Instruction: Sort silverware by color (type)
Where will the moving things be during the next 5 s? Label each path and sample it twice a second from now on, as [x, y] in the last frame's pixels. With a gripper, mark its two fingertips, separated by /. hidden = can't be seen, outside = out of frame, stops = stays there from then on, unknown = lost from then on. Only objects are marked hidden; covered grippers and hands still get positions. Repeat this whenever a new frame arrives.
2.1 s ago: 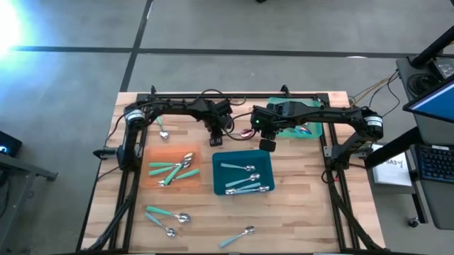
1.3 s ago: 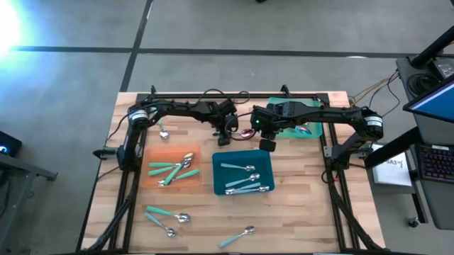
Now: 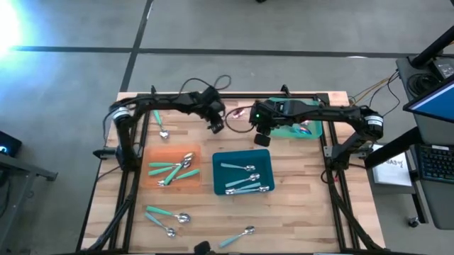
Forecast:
iridescent purple spoon: [227, 117] [226, 113] [224, 110] [227, 109] [233, 113] [233, 112] [259, 111] [277, 111] [284, 114] stops
robot's left gripper: [222, 122]/[222, 122] [223, 111]/[223, 111] [224, 113]/[224, 113] [226, 113]/[226, 113] [232, 118]/[232, 118] [233, 117]/[233, 117] [233, 117]/[236, 122] [233, 118]/[235, 124] [226, 123]/[229, 128] [209, 130]/[212, 135] [178, 127]/[183, 132]
robot's right gripper: [257, 128]/[258, 124] [237, 117]/[238, 113] [230, 110]/[231, 107] [229, 111]/[230, 108] [228, 111]/[230, 108] [229, 109]/[229, 109] [238, 100]/[238, 100] [270, 108]/[270, 108] [280, 117]/[280, 116] [284, 121]/[285, 120] [280, 121]/[284, 117]

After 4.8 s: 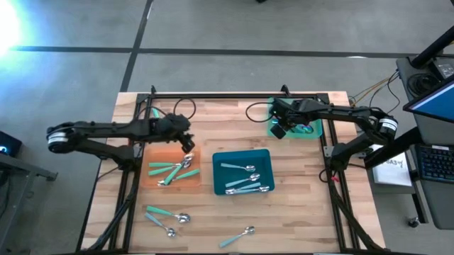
green-handled spoon: [160, 123] [160, 123] [160, 123] [160, 123] [163, 123] [170, 123] [175, 129] [183, 146] [188, 161] [183, 168] [178, 174]
robot's left gripper: [191, 130]/[194, 135] [166, 126]/[172, 129] [157, 127]/[163, 129] [159, 127]/[166, 127] [160, 129]/[165, 130] [169, 131]/[170, 131] [175, 130]/[175, 130] [192, 131]/[192, 131] [174, 167]/[174, 167] [166, 169]/[167, 170] [174, 169]/[175, 172]

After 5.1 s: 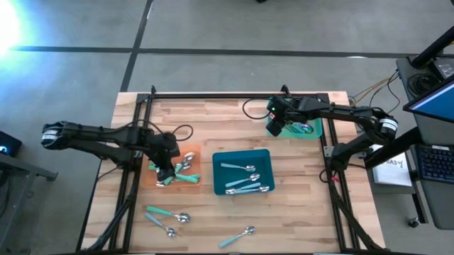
blue-handled spoon: [161, 225] [161, 225] [161, 225] [161, 225] [164, 227] [170, 230] [184, 208] [194, 187] [201, 169] [206, 165] [209, 165]
robot's left gripper: [174, 172]/[175, 175] [174, 192]/[173, 196] [161, 219]/[160, 224] [160, 221]/[159, 226] [159, 220]/[158, 225] [167, 234]/[166, 234] [193, 204]/[193, 205] [205, 167]/[205, 168] [208, 162]/[208, 163] [207, 160]/[208, 160] [210, 158]/[211, 159]
robot's right gripper: [276, 118]/[280, 115] [267, 120]/[271, 116] [264, 132]/[267, 128] [262, 139]/[265, 135] [261, 139]/[265, 135] [261, 139]/[264, 135] [249, 149]/[251, 144] [230, 172]/[228, 166] [214, 169]/[213, 163] [209, 169]/[208, 163] [209, 168]/[208, 163]

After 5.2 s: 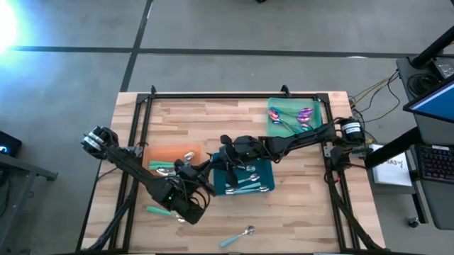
blue-handled spoon: [211, 164] [222, 169] [234, 173] [239, 176] [234, 177] stops
green-handled spoon: [169, 214] [169, 214] [169, 214] [169, 214] [169, 214] [169, 214] [169, 214] [170, 213] [174, 209] [184, 180] [174, 165]
robot's left gripper: [212, 159]/[213, 159] [214, 161]/[218, 164] [215, 166]/[218, 170] [211, 186]/[213, 191] [179, 205]/[181, 210] [170, 212]/[171, 217] [171, 211]/[171, 217] [169, 206]/[170, 211] [178, 215]/[179, 216] [188, 179]/[188, 180] [170, 165]/[170, 166]
robot's right gripper: [209, 166]/[209, 164] [220, 161]/[220, 160] [244, 169]/[244, 168] [250, 178]/[250, 177] stops

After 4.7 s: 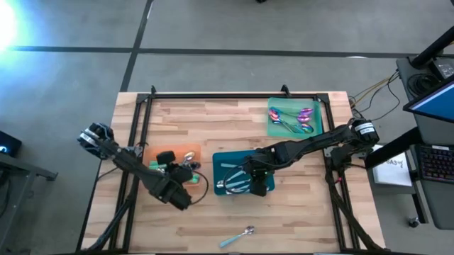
green-handled spoon: [179, 167] [171, 163] stops
blue-handled spoon: [237, 237] [237, 237] [237, 237] [237, 237] [237, 237] [237, 237] [241, 242] [239, 235] [234, 213] [227, 183] [224, 166]
robot's left gripper: [181, 169]/[182, 170] [169, 163]/[172, 168] [210, 197]/[210, 205] [221, 222]/[221, 228] [225, 241]/[224, 248] [223, 240]/[222, 247] [225, 239]/[225, 245] [223, 238]/[223, 239] [211, 208]/[211, 210] [214, 194]/[214, 195] [220, 175]/[221, 176]
robot's right gripper: [250, 181]/[250, 176] [250, 181]/[251, 176] [254, 193]/[253, 187] [264, 208]/[262, 202] [267, 208]/[266, 202] [267, 208]/[266, 202] [268, 208]/[266, 202] [268, 208]/[267, 202] [267, 208]/[266, 201] [258, 193]/[258, 187] [233, 180]/[232, 172]

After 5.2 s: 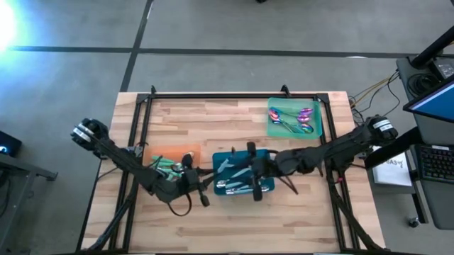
blue-handled spoon: [225, 164] [232, 169] [235, 164] [239, 160] [242, 165] [240, 176] stops
robot's left gripper: [220, 170]/[220, 171] [231, 176]/[231, 177] [233, 174]/[234, 175] [210, 157]/[219, 163] [203, 147]/[211, 153] [191, 147]/[198, 154] [176, 139]/[182, 145] [166, 130]/[172, 137] [171, 136]/[175, 143] [166, 125]/[171, 132] [163, 121]/[169, 127]
robot's right gripper: [230, 177]/[229, 169] [230, 173]/[229, 165] [230, 170]/[229, 168] [233, 158]/[234, 156] [246, 169]/[246, 168] [254, 175]/[255, 166] [260, 141]/[263, 132] [272, 128]/[278, 122] [277, 125]/[282, 119] [281, 124]/[287, 119] [280, 129]/[285, 123]

